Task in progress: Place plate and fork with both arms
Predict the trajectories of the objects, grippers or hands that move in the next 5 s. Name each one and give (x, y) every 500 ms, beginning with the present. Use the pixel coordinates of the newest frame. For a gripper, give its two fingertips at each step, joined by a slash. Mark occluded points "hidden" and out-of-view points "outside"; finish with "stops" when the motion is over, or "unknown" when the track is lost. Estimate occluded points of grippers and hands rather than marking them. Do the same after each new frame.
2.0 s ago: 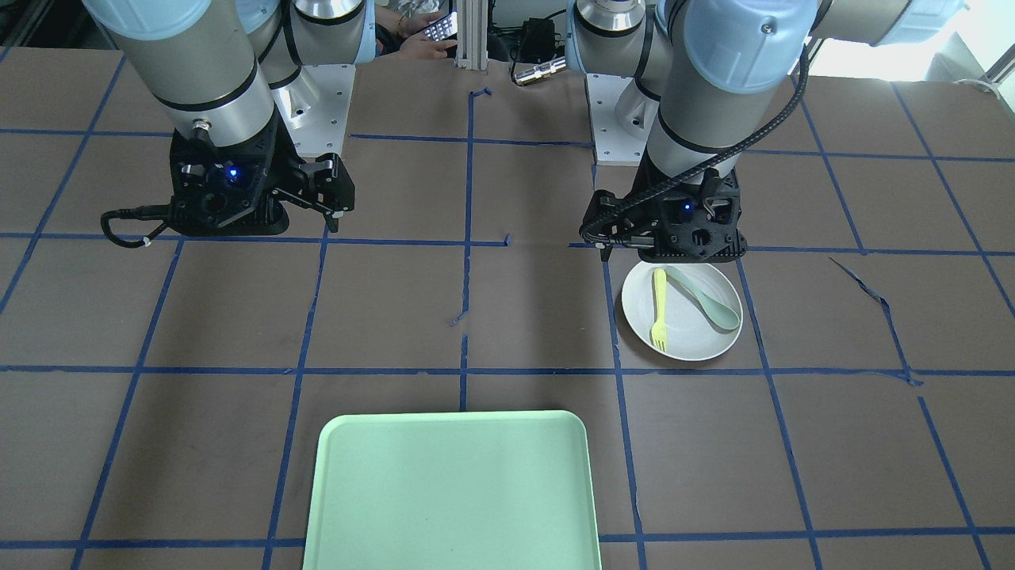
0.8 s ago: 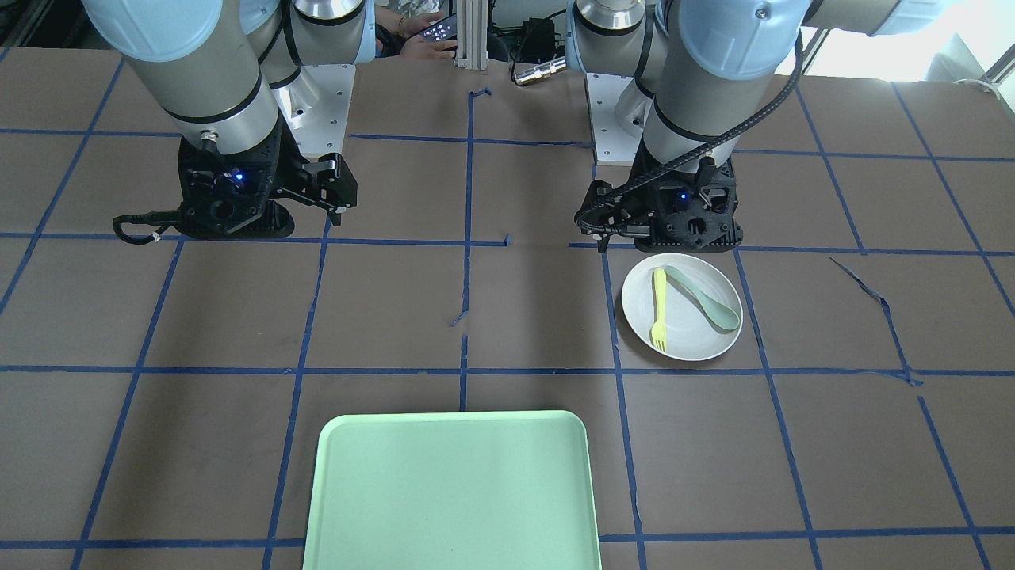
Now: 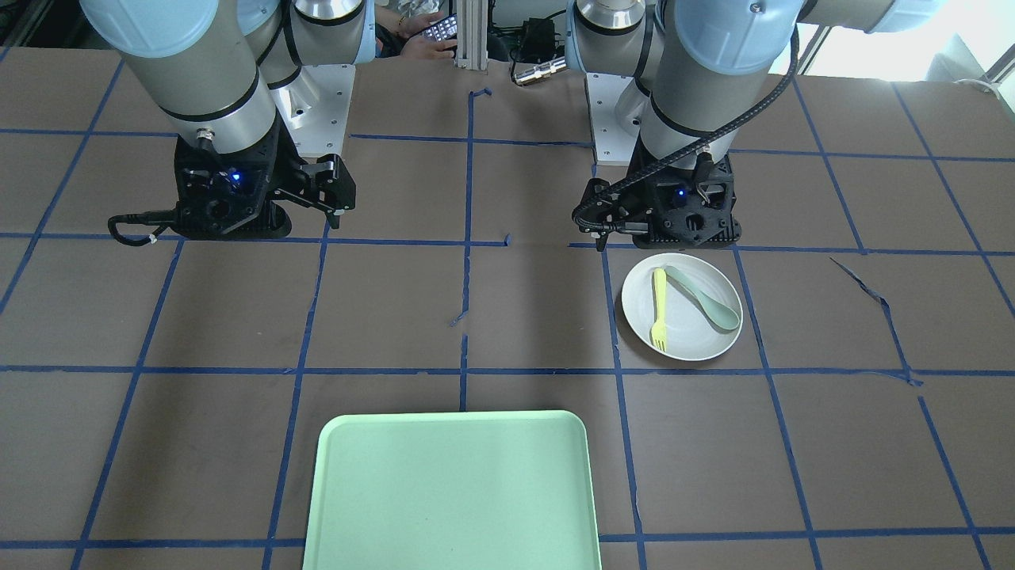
white round plate: (682, 307) (682, 307) (682, 307) (682, 307) (682, 307) (682, 307) (682, 307) (689, 310) (686, 325) (660, 359) (594, 416)
yellow plastic fork: (660, 309) (660, 309) (660, 309) (660, 309) (660, 309) (660, 309) (660, 309) (667, 310) (664, 324) (634, 360) (567, 418)
pale green spoon: (706, 301) (706, 301) (706, 301) (706, 301) (706, 301) (706, 301) (706, 301) (716, 306) (716, 324) (692, 360) (628, 418)
robot's left gripper: (676, 245)/(602, 247) (680, 245)/(606, 247) (722, 255)/(656, 265) (757, 263)/(705, 280) (757, 269)/(718, 283) (739, 265)/(711, 274) (732, 268)/(707, 276) (724, 276)/(719, 278) (754, 295)/(752, 295) (740, 317)/(738, 318) (640, 402)/(638, 403)
robot's right gripper: (335, 222)/(256, 223) (333, 221)/(254, 222) (333, 229)/(254, 230) (334, 233)/(256, 234) (335, 237)/(257, 237) (335, 241)/(258, 242) (335, 242)/(258, 243) (335, 242)/(258, 243) (335, 244)/(257, 245) (329, 245)/(250, 246) (326, 250)/(247, 250)

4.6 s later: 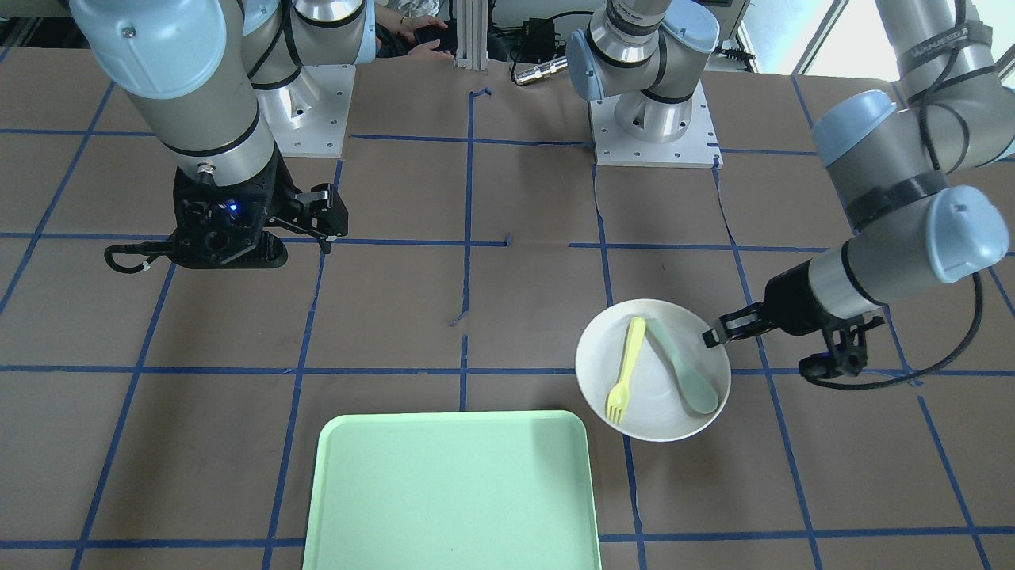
white round plate: (653, 369) (571, 434) (493, 493) (460, 502) stops
yellow plastic fork: (626, 370) (545, 435) (468, 495) (438, 507) stops
pale green spoon: (685, 370) (606, 435) (531, 495) (495, 507) stops
robot's left gripper: (711, 337)/(709, 338) (613, 427)/(611, 427) (544, 470)/(542, 471) (526, 478)/(523, 479) (540, 471)/(511, 478) (650, 449)/(588, 453) (707, 414)/(644, 413) (706, 403)/(643, 402) stops
robot's right gripper: (327, 246)/(247, 247) (326, 250)/(247, 251) (329, 256)/(251, 256) (331, 262)/(253, 262) (335, 304)/(257, 302) (358, 423)/(285, 411) (408, 505)/(343, 485) (426, 529)/(387, 510) (455, 522)/(418, 501) (456, 515)/(424, 496) (448, 507)/(426, 494)

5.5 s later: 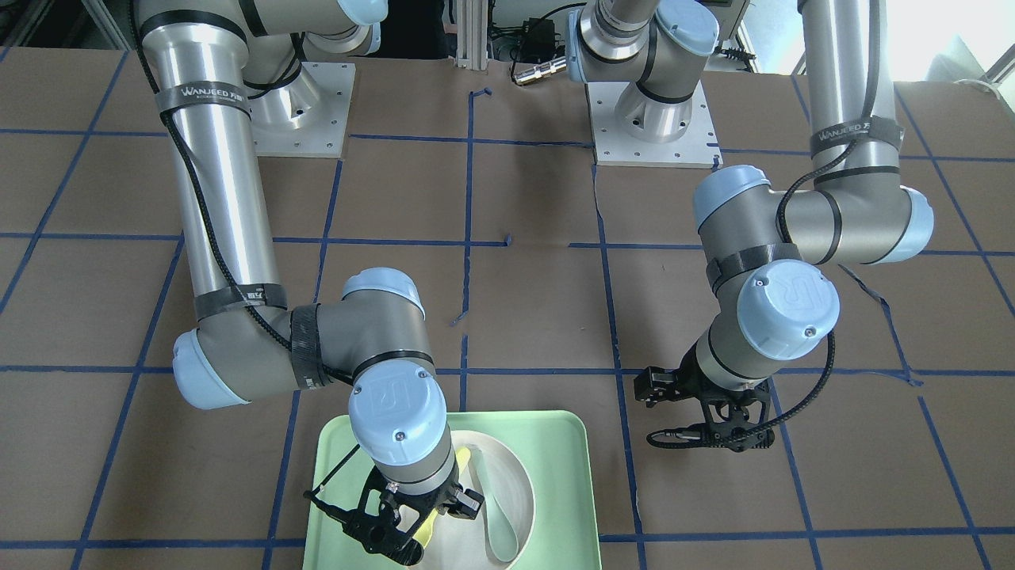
yellow plastic fork: (439, 505) (400, 498) (372, 498) (363, 501) stops
robot's left gripper: (712, 401)/(650, 401) (718, 399)/(654, 399) (714, 395)/(651, 395) (711, 392)/(648, 392) (721, 373)/(655, 373) (739, 309)/(668, 310) (717, 264)/(645, 265) (688, 233)/(616, 232) (685, 215)/(612, 213) stops
robot's right gripper: (441, 503)/(432, 498) (410, 492)/(399, 489) (366, 482)/(355, 482) (368, 494)/(353, 496) (354, 469)/(289, 475) (321, 351)/(244, 355) (313, 251)/(230, 253) (324, 235)/(243, 237) stops

